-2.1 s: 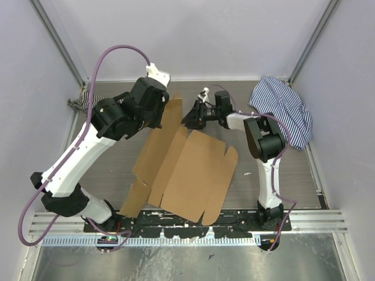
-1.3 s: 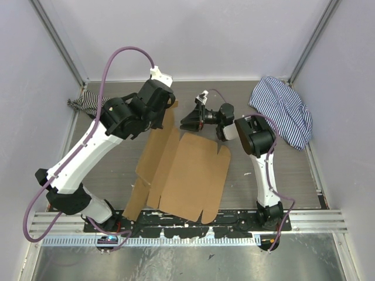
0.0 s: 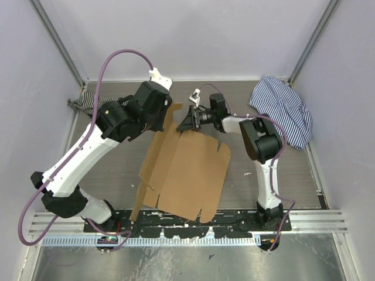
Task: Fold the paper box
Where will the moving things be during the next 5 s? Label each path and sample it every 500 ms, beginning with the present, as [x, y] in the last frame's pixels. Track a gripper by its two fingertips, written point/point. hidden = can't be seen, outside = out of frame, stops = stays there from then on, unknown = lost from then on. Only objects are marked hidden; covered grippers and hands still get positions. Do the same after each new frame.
brown cardboard box blank: [182, 168] [183, 170] [184, 171] [184, 172] [184, 173] [183, 174] [183, 175] stops
robot's left gripper: [160, 120]/[160, 120] [162, 124]/[162, 124] [166, 127]/[166, 127] [166, 131]/[166, 131] [163, 131]/[163, 131] [163, 131]/[163, 131] [164, 131]/[164, 131] [163, 134]/[163, 134] [162, 134]/[162, 134] [158, 135]/[158, 135] [157, 134]/[157, 134]
robot's right gripper: [177, 130]/[179, 132] [173, 137]/[176, 137] [176, 136]/[177, 135] [172, 134]/[174, 133] [171, 134]/[177, 133] [170, 136]/[175, 135] [169, 142]/[172, 141] [167, 147]/[171, 145] [166, 148]/[170, 147] [161, 138]/[165, 138] [164, 137]/[169, 138]

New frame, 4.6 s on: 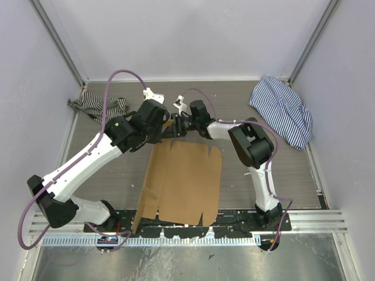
brown cardboard box blank: [181, 177] [182, 177] [183, 175] [183, 173] [184, 171] [186, 166] [186, 163] [185, 164] stops
robot's left gripper: [157, 135]/[157, 135] [157, 135]/[157, 135] [159, 135]/[159, 135] [161, 131]/[161, 131] [169, 120]/[169, 120] [176, 114]/[176, 114] [179, 115]/[179, 115] [179, 116]/[179, 116] [178, 118]/[178, 118] [178, 120]/[178, 120] [178, 122]/[178, 122]
robot's right gripper: [161, 137]/[165, 137] [165, 138]/[171, 138] [167, 139]/[171, 139] [169, 140]/[173, 140] [191, 128]/[197, 128] [201, 126]/[209, 127] [197, 132]/[203, 133] [193, 133]/[200, 132] [184, 144]/[191, 143] stops

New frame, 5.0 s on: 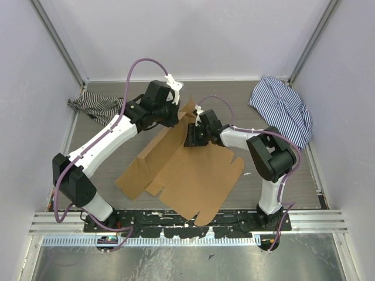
robot's left gripper: [177, 121]/[177, 121] [173, 122]/[173, 122] [172, 122]/[172, 122] [171, 124]/[171, 124] [170, 125]/[170, 125] [170, 126]/[170, 126] [170, 126]/[170, 126] [170, 126]/[170, 126] [170, 127]/[170, 127] stops
robot's right gripper: [186, 145]/[192, 145] [193, 134]/[201, 132] [178, 176]/[186, 170] [160, 195]/[167, 186] [153, 205]/[160, 194] [150, 202]/[157, 192] [149, 202]/[156, 192] [151, 194]/[159, 185] [161, 173]/[169, 167] [149, 202]/[155, 192] [147, 200]/[153, 191]

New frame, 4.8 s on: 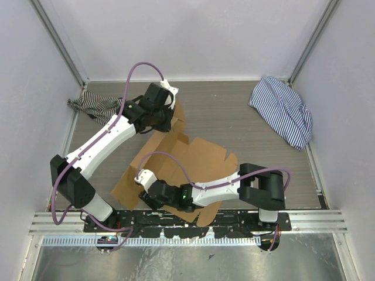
robot's left gripper: [170, 128]/[170, 128] [169, 129]/[169, 129] [169, 129]/[169, 129] [169, 128]/[169, 128] [168, 129]/[168, 129] [168, 130]/[168, 130] [167, 130]/[167, 130] [168, 130]/[168, 130] [169, 132]/[169, 132] [162, 129]/[162, 129] [164, 129]/[164, 129]
robot's right gripper: [146, 201]/[153, 191] [148, 200]/[156, 190] [150, 199]/[158, 190] [155, 185]/[164, 178] [158, 184]/[167, 177] [157, 185]/[165, 180] [167, 164]/[177, 159] [205, 131]/[216, 130] [201, 109]/[210, 109] [195, 108]/[204, 108] [183, 93]/[190, 93]

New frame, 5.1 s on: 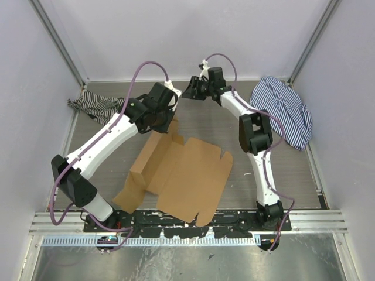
robot's left gripper: [165, 129]/[165, 129] [169, 132]/[169, 132] [170, 132]/[170, 132] [172, 133]/[172, 133] [170, 132]/[170, 132] [166, 135]/[171, 137] stops
robot's right gripper: [181, 96]/[187, 97] [172, 99]/[175, 100] [178, 120]/[181, 121] [184, 122]/[187, 121] [188, 134]/[192, 131] [188, 134]/[192, 130] [188, 135]/[192, 130] [187, 136]/[191, 128] [181, 135]/[184, 126] [174, 135]/[177, 125] [172, 136]/[175, 125]

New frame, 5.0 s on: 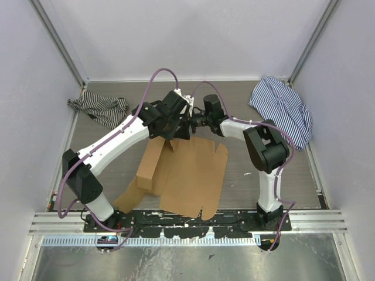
brown cardboard box blank: [176, 173] [178, 171] [172, 168] [165, 165] [153, 161] [151, 160] [155, 160] [162, 160] [169, 159] [181, 159] [187, 159]
robot's left gripper: [166, 134]/[169, 135] [166, 134]/[168, 135] [165, 134]/[168, 135] [145, 118]/[158, 123] [121, 133]/[135, 137] [120, 133]/[134, 133] [119, 141]/[133, 140] [119, 146]/[132, 145] [131, 137]/[146, 136] [142, 106]/[157, 104] [142, 107]/[157, 107]
robot's right gripper: [172, 136]/[174, 125] [167, 138]/[168, 128] [164, 138]/[165, 128] [163, 133]/[166, 124] [161, 126]/[165, 118] [153, 108]/[160, 101] [154, 120]/[161, 115] [152, 120]/[153, 119] [186, 115]/[186, 115] [205, 123]/[206, 123] [213, 126]/[213, 126]

